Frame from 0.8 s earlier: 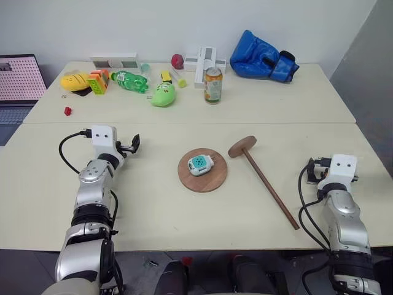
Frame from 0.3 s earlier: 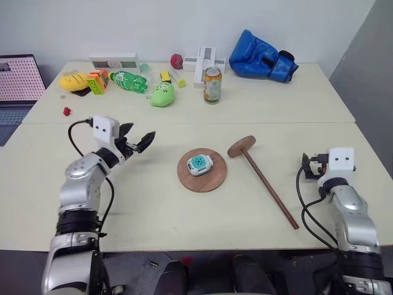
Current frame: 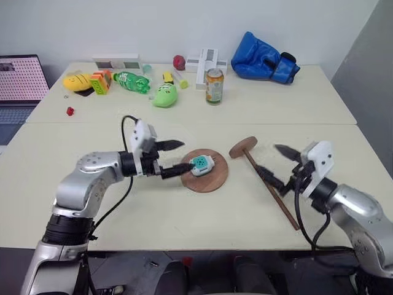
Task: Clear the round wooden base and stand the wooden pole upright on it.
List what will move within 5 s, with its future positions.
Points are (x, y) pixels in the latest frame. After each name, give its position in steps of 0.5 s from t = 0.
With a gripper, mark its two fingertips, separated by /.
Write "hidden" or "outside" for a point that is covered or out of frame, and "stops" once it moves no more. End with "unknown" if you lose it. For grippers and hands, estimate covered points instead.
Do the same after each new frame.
white and teal plug adapter: (201, 165) (201, 165) (202, 165) (163, 154) (124, 144) (93, 138) stops
wooden pole with disc top: (259, 173) (259, 173) (259, 173) (259, 173) (259, 173) (259, 173) (259, 173) (259, 173) (259, 173) (250, 153) (221, 106)
left gripper: (185, 144)/(195, 165) (197, 151)/(208, 171) (198, 159)/(208, 175) (157, 149)/(170, 158) (116, 140)/(132, 141) (72, 132)/(95, 123) (132, 147)/(150, 156) (192, 163)/(205, 189) (205, 171)/(217, 200) (197, 171)/(211, 198) (176, 171)/(193, 194)
right gripper: (255, 165)/(274, 145) (233, 178)/(254, 156) (233, 178)/(255, 157) (229, 180)/(248, 156) (224, 182)/(241, 155) (220, 184)/(236, 155) (232, 179)/(243, 161) (244, 174)/(250, 167) (246, 174)/(252, 167) (238, 154)/(243, 149) (206, 108)/(212, 105)

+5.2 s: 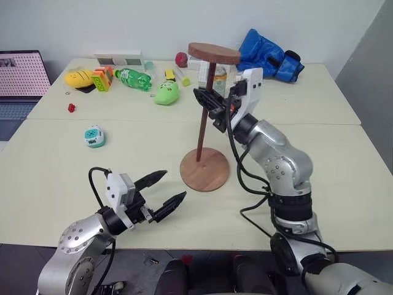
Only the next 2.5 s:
wooden pole with disc top: (209, 87) (209, 94) (209, 101) (208, 106) (208, 111) (208, 116)
left gripper: (168, 171)/(187, 192) (166, 169)/(185, 190) (165, 166)/(184, 188) (164, 166)/(181, 187) (163, 166)/(180, 186) (162, 165)/(178, 185)
right gripper: (193, 90)/(200, 88) (194, 99)/(201, 96) (195, 108)/(202, 104) (197, 125)/(206, 118) (203, 149)/(214, 136) (209, 174)/(222, 155)

